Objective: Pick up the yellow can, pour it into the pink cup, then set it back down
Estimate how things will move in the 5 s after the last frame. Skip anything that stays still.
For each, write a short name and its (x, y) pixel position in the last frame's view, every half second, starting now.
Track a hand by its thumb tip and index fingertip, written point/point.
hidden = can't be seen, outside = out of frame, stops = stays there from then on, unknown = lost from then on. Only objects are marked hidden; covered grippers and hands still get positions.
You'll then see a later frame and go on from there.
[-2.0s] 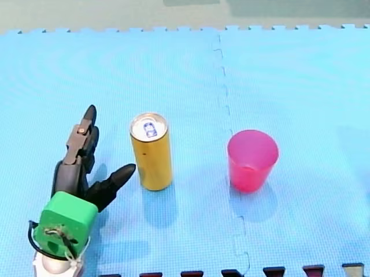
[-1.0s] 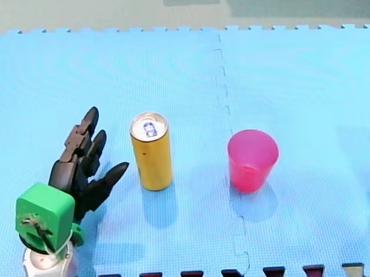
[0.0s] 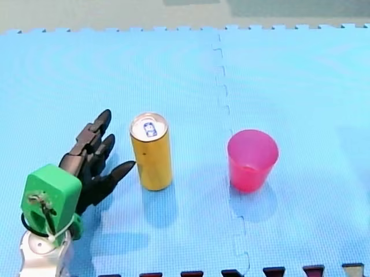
left robot hand: (135, 162)/(109, 110) (145, 162)/(120, 107) (158, 163)/(134, 106) (160, 163)/(137, 107) (152, 157)/(131, 103) (157, 152)/(136, 100) (162, 155)/(142, 103) (165, 158)/(150, 108) (163, 155)/(152, 109) (162, 152)/(151, 110) (167, 150)/(155, 120)

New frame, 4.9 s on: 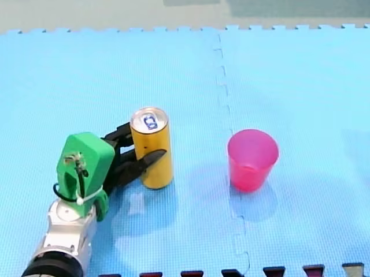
yellow can: (153, 149) (152, 147) (150, 147) (150, 141) (154, 122) (162, 113) (170, 111) (174, 111) (183, 106) (197, 99) (213, 96)
left robot hand: (166, 151)/(154, 118) (167, 150)/(155, 122) (166, 153)/(153, 123) (165, 147)/(151, 117) (169, 128)/(156, 98) (177, 120)/(165, 90) (185, 119)/(175, 89) (190, 120)/(182, 88) (199, 117)/(193, 81) (212, 114)/(207, 75) (230, 113)/(223, 68)

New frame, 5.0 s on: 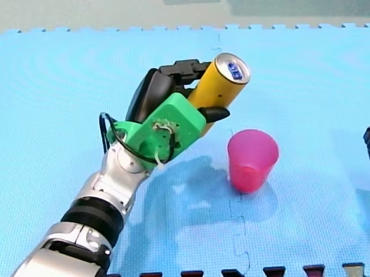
yellow can: (213, 96) (220, 105) (213, 115) (209, 110) (205, 77) (204, 71) (205, 81) (202, 82) (199, 84) (199, 84) (196, 99)
left robot hand: (230, 113)/(223, 68) (233, 128)/(231, 80) (223, 143)/(227, 90) (218, 138)/(225, 84) (214, 107)/(220, 47) (213, 101)/(221, 41) (212, 110)/(224, 52) (209, 110)/(223, 54) (207, 111)/(223, 56) (208, 112)/(220, 55) (208, 125)/(204, 68)

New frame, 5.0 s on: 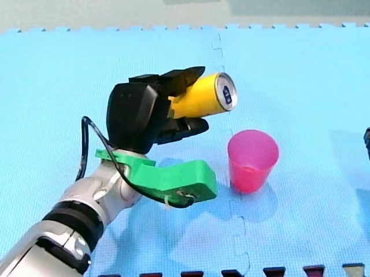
yellow can: (197, 99) (191, 105) (180, 120) (167, 127) (158, 130) (156, 135) (160, 141) (163, 144) (165, 143) (167, 142) (170, 144)
left robot hand: (208, 125)/(205, 68) (206, 128)/(194, 73) (200, 140)/(181, 92) (187, 138)/(165, 98) (178, 139)/(154, 101) (177, 144)/(152, 106) (181, 149)/(158, 112) (183, 150)/(159, 116) (183, 149)/(160, 115) (186, 149)/(163, 114) (190, 151)/(168, 114)

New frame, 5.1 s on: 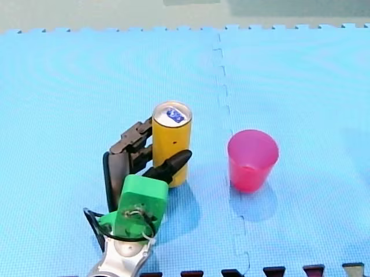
yellow can: (171, 144) (173, 152) (173, 152) (171, 151) (164, 148) (158, 144) (155, 140) (158, 142) (149, 140) (146, 139) (141, 132)
left robot hand: (191, 152)/(169, 115) (191, 159)/(169, 123) (190, 160)/(167, 123) (188, 158)/(165, 123) (181, 154)/(157, 119) (176, 149)/(151, 115) (174, 145)/(148, 112) (179, 146)/(153, 113) (170, 142)/(141, 114) (167, 139)/(138, 111) (162, 133)/(133, 103)

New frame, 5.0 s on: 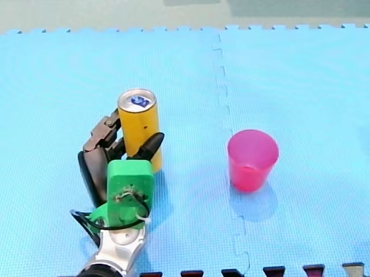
yellow can: (141, 132) (139, 126) (137, 128) (134, 125) (145, 131) (151, 135) (149, 137) (143, 139) (143, 140) (145, 141) (146, 143)
left robot hand: (162, 133)/(134, 103) (160, 129)/(131, 98) (156, 128)/(125, 102) (151, 125)/(119, 100) (166, 135)/(134, 101) (176, 140)/(143, 101) (170, 139)/(140, 110) (161, 136)/(129, 114) (162, 136)/(130, 114) (164, 138)/(132, 115) (164, 140)/(133, 117)

